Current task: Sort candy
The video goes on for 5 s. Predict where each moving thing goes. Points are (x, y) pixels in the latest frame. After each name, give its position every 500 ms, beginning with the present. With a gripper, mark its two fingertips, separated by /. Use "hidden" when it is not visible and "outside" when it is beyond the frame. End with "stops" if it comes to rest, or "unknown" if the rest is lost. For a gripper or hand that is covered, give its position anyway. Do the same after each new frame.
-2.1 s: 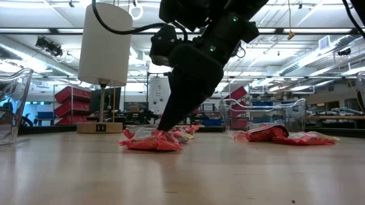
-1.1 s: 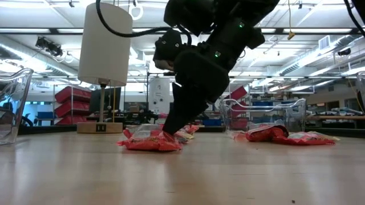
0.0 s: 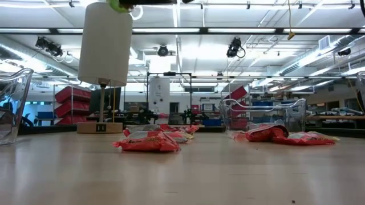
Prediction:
green wrapped candy: (118, 4) hidden hidden hidden hidden (132, 1) hidden hidden hidden hidden hidden
robot's right gripper: (122, 1)/(122, 1) outside outside outside outside outside outside outside outside outside outside

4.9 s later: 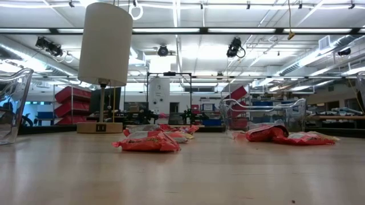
robot's right gripper: outside outside outside outside (188, 30)/(190, 31) (214, 76)/(218, 77) (229, 103)/(234, 104) (228, 114)/(234, 115) (232, 126)/(239, 127) (229, 129)/(236, 130) (230, 133)/(237, 135)

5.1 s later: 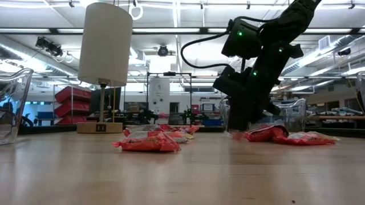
small pink candy in clear wrapper: (237, 136) (229, 126) (196, 48) hidden hidden hidden hidden hidden hidden hidden hidden
robot's right gripper: (229, 132)/(235, 134) (232, 133)/(232, 133) (183, 51)/(183, 51) outside outside outside outside outside outside outside outside

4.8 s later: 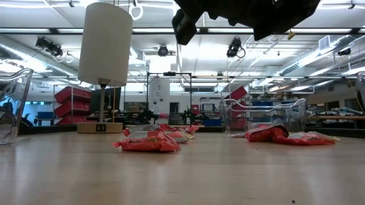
robot's right gripper: outside outside outside outside outside outside outside/(188, 2) stops

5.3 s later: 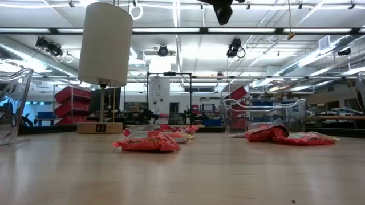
red candy in clear wrapper: (266, 127) (266, 127) (266, 127) (266, 127) (266, 127) (266, 127) (266, 127) (266, 127) (266, 128) (265, 127) (254, 110)
robot's right gripper: outside outside outside outside/(204, 3) (222, 49)/(224, 52) (254, 80)/(256, 82) (269, 104)/(269, 104) (272, 110)/(270, 108) (274, 122)/(273, 120) (279, 130)/(278, 130) (268, 112)/(268, 112)

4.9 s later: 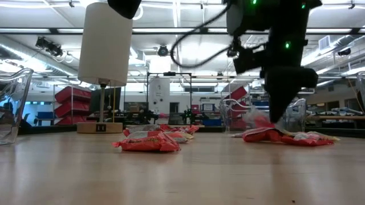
red candy in clear wrapper: (262, 121) (222, 64) (200, 27) (194, 18) (192, 17) (192, 15) hidden hidden hidden hidden hidden
robot's left gripper: outside outside (167, 32)/(166, 26) (183, 12)/outside (184, 13)/(185, 7) (179, 4)/(179, 4) outside outside outside outside outside
robot's right gripper: (275, 122)/(275, 122) (229, 72)/(229, 72) (210, 32)/(210, 32) (202, 28)/(202, 28) (200, 26)/(200, 26) (203, 27)/(203, 26) (217, 46)/(217, 45) (210, 47)/(212, 46) (201, 38)/(204, 39) (198, 36)/(201, 37) (198, 36)/(201, 37)

